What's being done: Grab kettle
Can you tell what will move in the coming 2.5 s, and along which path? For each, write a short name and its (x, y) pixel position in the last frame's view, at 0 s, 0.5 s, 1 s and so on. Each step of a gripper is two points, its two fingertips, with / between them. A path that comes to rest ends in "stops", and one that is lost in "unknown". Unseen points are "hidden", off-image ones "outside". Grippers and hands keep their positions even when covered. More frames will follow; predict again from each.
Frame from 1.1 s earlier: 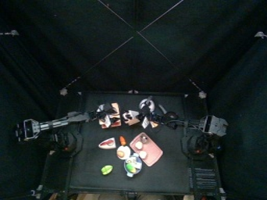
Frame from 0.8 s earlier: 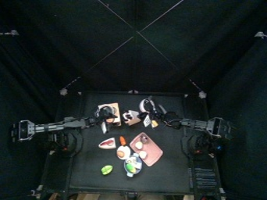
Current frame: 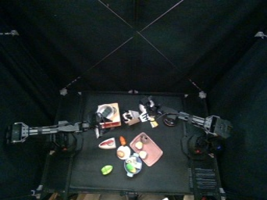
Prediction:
robot's right gripper: (138, 119)/(143, 116) (140, 108)/(148, 104) (141, 103)/(150, 101) (142, 103)/(150, 101) (144, 103)/(149, 102) (144, 105)/(149, 103)

